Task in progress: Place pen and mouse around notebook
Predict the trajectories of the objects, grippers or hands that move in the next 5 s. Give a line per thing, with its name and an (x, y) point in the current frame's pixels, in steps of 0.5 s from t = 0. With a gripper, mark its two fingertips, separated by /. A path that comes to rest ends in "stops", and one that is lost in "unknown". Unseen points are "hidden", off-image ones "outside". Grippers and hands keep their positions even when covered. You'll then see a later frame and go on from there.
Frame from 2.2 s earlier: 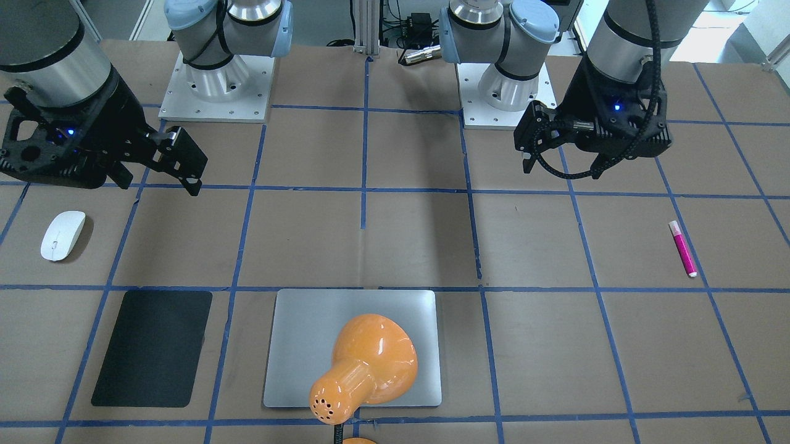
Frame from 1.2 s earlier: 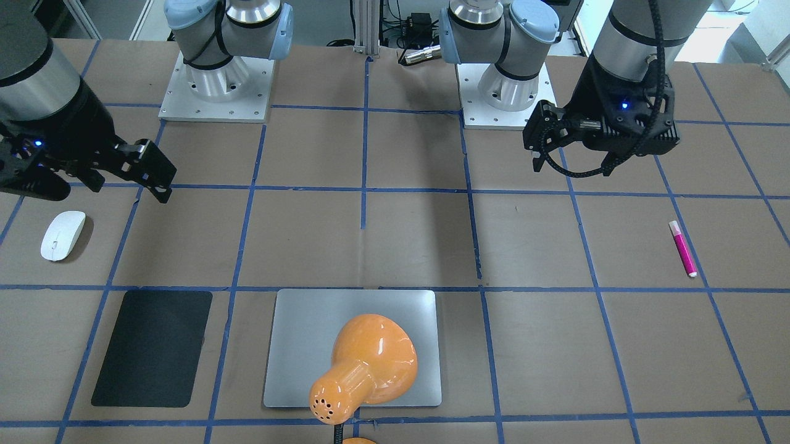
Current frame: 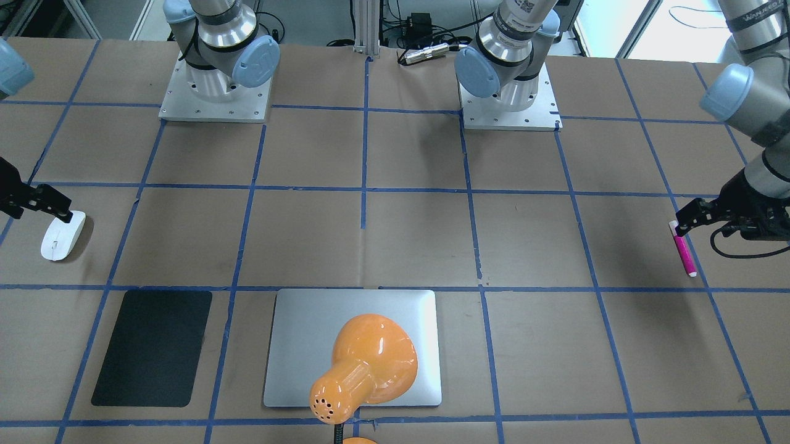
white computer mouse: (63, 236) (63, 236) (63, 236) (63, 236) (52, 238) (44, 246) (77, 292) (114, 325) (140, 337) (144, 338) (147, 340)
pink pen with white cap: (683, 248) (683, 248) (683, 248) (683, 248) (681, 245) (673, 239) (613, 221) (527, 213) (437, 219) (393, 231) (372, 242)
robot's left gripper: (721, 234)/(678, 233) (718, 248)/(680, 247) (700, 246)/(666, 249) (694, 248)/(667, 251) (684, 249)/(677, 250) (674, 240)/(668, 240) (621, 220)/(615, 222) (527, 208)/(522, 213) (430, 222)/(426, 228) (380, 229)/(378, 236) (367, 241)/(365, 248)
robot's right gripper: (68, 218)/(22, 215) (79, 228)/(35, 226) (85, 232)/(42, 232) (86, 233)/(45, 232) (81, 235)/(52, 234) (58, 243)/(25, 243) (79, 287)/(42, 289) (145, 323)/(112, 323) (163, 333)/(131, 333) stops

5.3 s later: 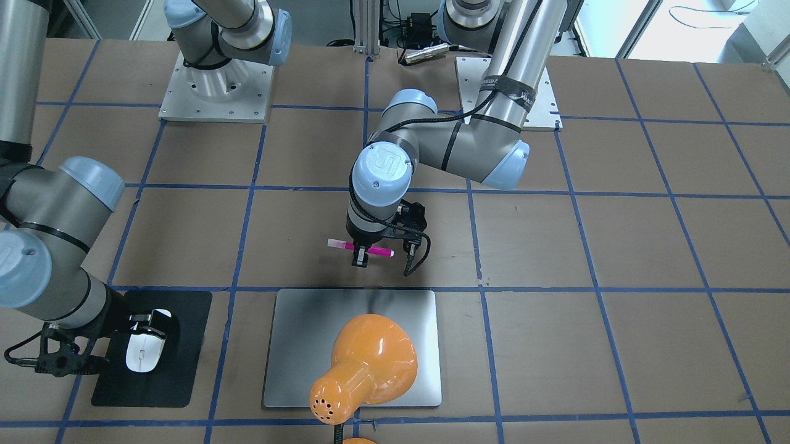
robot's left gripper: (361, 245)/(360, 252) (358, 247)/(357, 254) (362, 237)/(361, 252) (377, 224)/(367, 262) (432, 209)/(408, 244) (508, 188)/(468, 210) (559, 170)/(507, 180) (581, 155)/(521, 156) (584, 156)/(523, 155) (592, 168)/(533, 171) (586, 175)/(529, 178)
robot's right gripper: (164, 332)/(118, 331) (150, 301)/(92, 298) (176, 224)/(107, 221) (183, 159)/(114, 155) (190, 154)/(122, 151) stops

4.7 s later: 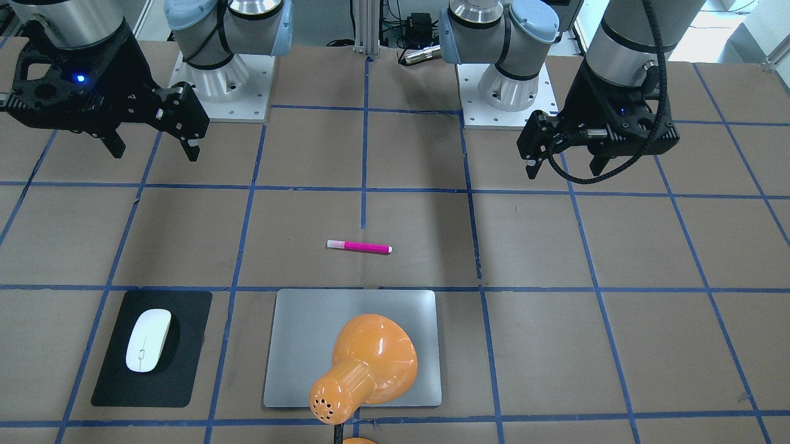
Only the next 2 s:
robot's left gripper: (590, 173)/(532, 175) (582, 177)/(525, 179) (581, 179)/(524, 181) (582, 188)/(525, 190) (586, 193)/(529, 196)

